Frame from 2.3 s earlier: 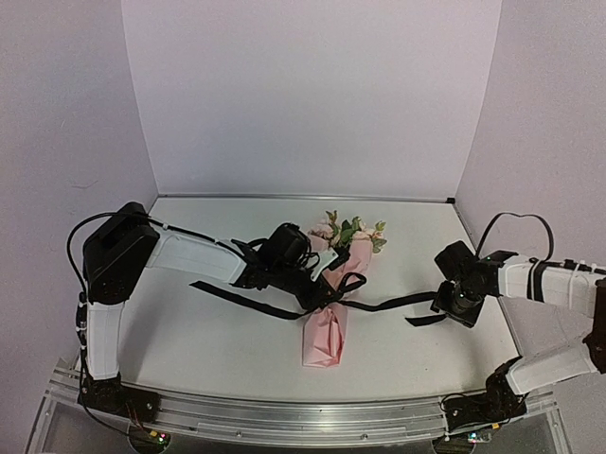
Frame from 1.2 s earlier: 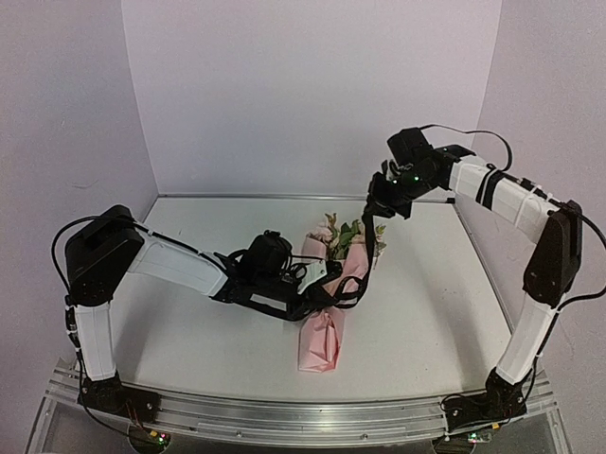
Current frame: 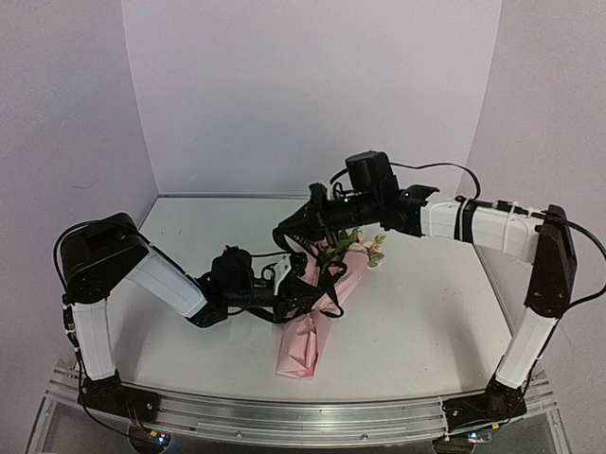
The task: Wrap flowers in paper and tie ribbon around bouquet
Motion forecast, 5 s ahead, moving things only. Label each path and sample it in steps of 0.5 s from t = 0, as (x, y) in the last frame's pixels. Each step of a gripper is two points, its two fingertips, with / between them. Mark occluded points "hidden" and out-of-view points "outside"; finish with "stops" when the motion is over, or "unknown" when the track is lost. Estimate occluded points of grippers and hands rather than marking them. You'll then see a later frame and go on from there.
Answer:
black ribbon: (295, 288) (294, 293) (293, 298) (293, 300) (296, 306) (298, 312) (297, 315) (296, 320) stops
left gripper: (325, 290)/(324, 295) (320, 287)/(319, 292) (320, 295)/(319, 300) (326, 307)/(324, 312) (325, 312)/(324, 316) (303, 293)/(303, 298) (293, 282)/(293, 287) (305, 293)/(304, 298) (311, 295)/(309, 300) (307, 289)/(305, 295) (311, 283)/(305, 292)
right gripper: (277, 227)/(280, 232) (290, 254)/(293, 258) (301, 274)/(305, 278) (314, 274)/(319, 277) (315, 276)/(319, 279) (308, 295)/(313, 298) (308, 319)/(313, 322) (318, 343)/(324, 346) stops

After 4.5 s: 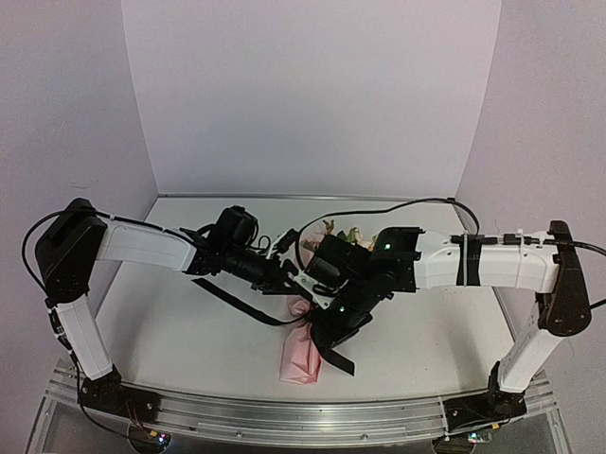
black ribbon: (293, 321) (293, 321) (294, 321) (298, 321) (303, 321) (306, 320) stops
left gripper: (307, 288)/(305, 294) (312, 283)/(306, 292) (317, 287)/(309, 297) (312, 298)/(305, 306) (306, 309)/(300, 315) (304, 314)/(299, 320) (305, 315)/(300, 321) (306, 315)/(301, 322) (306, 316)/(302, 322) (308, 316)/(304, 323) (303, 311)/(299, 316)
right gripper: (317, 343)/(323, 347) (320, 345)/(326, 349) (328, 351)/(334, 355) (336, 346)/(342, 352) (345, 342)/(350, 350) (349, 329)/(353, 338) (351, 315)/(353, 322) (352, 310)/(354, 316) (353, 305)/(356, 311) (345, 290)/(347, 296) (322, 286)/(325, 291)

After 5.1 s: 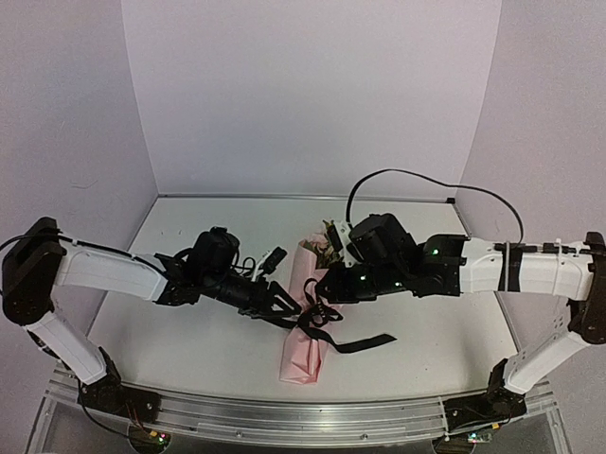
black ribbon: (303, 316) (300, 318) (300, 318) (300, 320) (299, 322) (299, 323) (299, 322) (297, 319) (293, 318) (290, 316) (288, 312)
left gripper: (301, 308)/(297, 313) (299, 288)/(297, 291) (294, 293)/(292, 298) (290, 299)/(287, 304) (286, 304)/(283, 310) (293, 324)/(289, 331) (294, 326)/(288, 337) (286, 321)/(283, 327) (268, 314)/(263, 322) (254, 304)/(248, 314) (251, 289)/(246, 297)
right gripper: (315, 287)/(318, 292) (297, 296)/(302, 304) (302, 299)/(307, 305) (314, 314)/(319, 321) (326, 329)/(331, 338) (330, 339)/(334, 346) (324, 337)/(327, 345) (318, 333)/(321, 342) (322, 328)/(326, 337) (320, 324)/(324, 333) (301, 323)/(306, 331)

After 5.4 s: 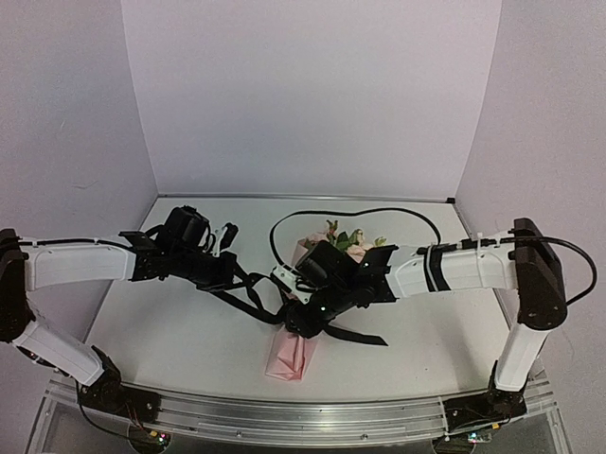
black ribbon: (287, 309) (286, 308) (286, 307) (291, 314) (294, 319) stops
left gripper: (249, 277)/(244, 285) (249, 279)/(245, 286) (249, 280)/(245, 287) (255, 301)/(250, 309) (251, 318)/(245, 325) (267, 290)/(263, 295) (302, 272)/(300, 276) (309, 288)/(306, 292) (311, 289)/(308, 294) (317, 296)/(312, 301) (316, 300)/(310, 305)
right gripper: (286, 322)/(292, 330) (294, 314)/(300, 323) (303, 306)/(309, 315) (321, 315)/(329, 326) (329, 317)/(336, 332) (323, 308)/(329, 327) (323, 305)/(328, 325) (324, 305)/(328, 325) (326, 305)/(329, 325) stops

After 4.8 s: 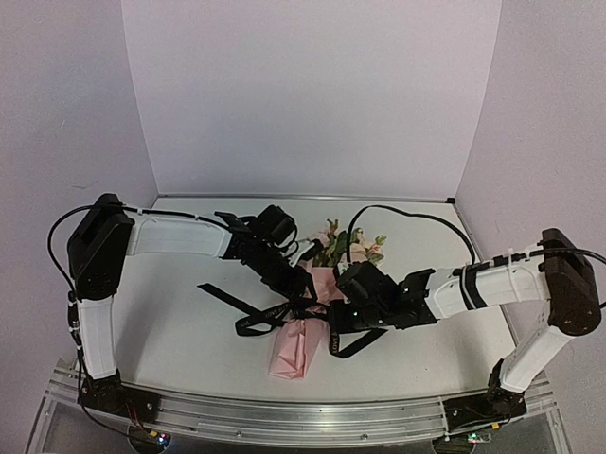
pink paper-wrapped bouquet: (319, 292) (321, 296) (322, 298) (322, 298) (321, 295) (318, 291) (317, 288) (315, 284) (312, 277) (309, 273) (308, 271)
black ribbon: (295, 318) (296, 319) (297, 320) (300, 318) (298, 315) (294, 311) (289, 310) (285, 306) (281, 300) (277, 298) (274, 296)
left gripper: (317, 299)/(312, 305) (314, 301)/(307, 305) (314, 303)/(305, 305) (318, 300)/(311, 303) (321, 293)/(316, 297) (321, 288)/(317, 292) (316, 285)/(312, 289) (310, 284)/(305, 288) (307, 284)/(301, 289) (304, 282)/(297, 288) (301, 271)/(296, 277)
right gripper: (329, 306)/(331, 325) (329, 305)/(331, 324) (326, 306)/(328, 322) (321, 305)/(323, 317) (317, 301)/(319, 312) (311, 297)/(313, 307) (306, 294)/(309, 304) (303, 291)/(306, 299) (297, 285)/(300, 293) (293, 279)/(296, 287) (290, 276)/(293, 285)

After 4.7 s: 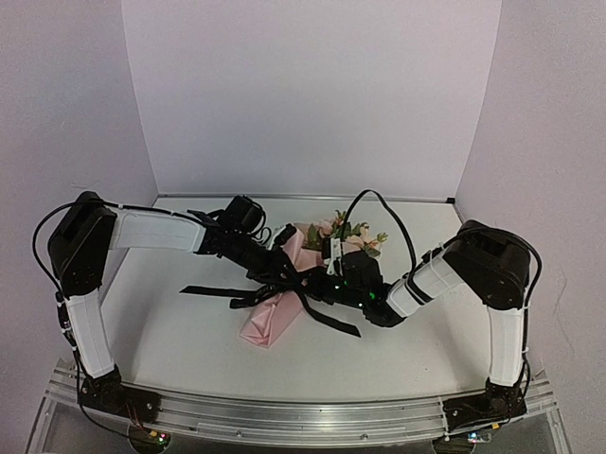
left gripper: (303, 282)/(296, 288) (300, 266)/(296, 271) (293, 250)/(290, 255) (283, 259)/(280, 263) (287, 270)/(283, 273) (292, 271)/(286, 275) (294, 270)/(287, 275) (295, 269)/(288, 274) (295, 268)/(288, 273) (293, 269)/(287, 274) (290, 270)/(285, 274)

